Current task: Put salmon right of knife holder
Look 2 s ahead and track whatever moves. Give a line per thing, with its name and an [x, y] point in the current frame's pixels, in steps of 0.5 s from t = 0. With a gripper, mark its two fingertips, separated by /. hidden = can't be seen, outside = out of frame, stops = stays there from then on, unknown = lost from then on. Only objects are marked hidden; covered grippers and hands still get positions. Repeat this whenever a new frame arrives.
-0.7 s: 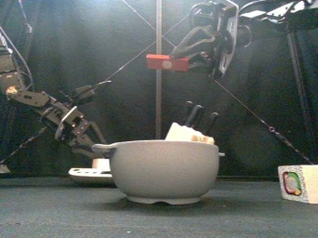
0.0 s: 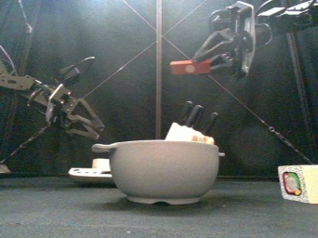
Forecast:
red salmon block: [190, 68] [229, 92] [257, 141] [250, 162] [252, 178]
left gripper: [103, 129]/[97, 138] [97, 124]/[92, 133] [97, 124]/[92, 134] [97, 125]/[92, 134] [95, 127]/[91, 136]
right gripper: [193, 61]/[201, 69] [230, 86]/[240, 90] [254, 138]/[265, 137] [245, 160]/[256, 159] [245, 175]/[258, 173]

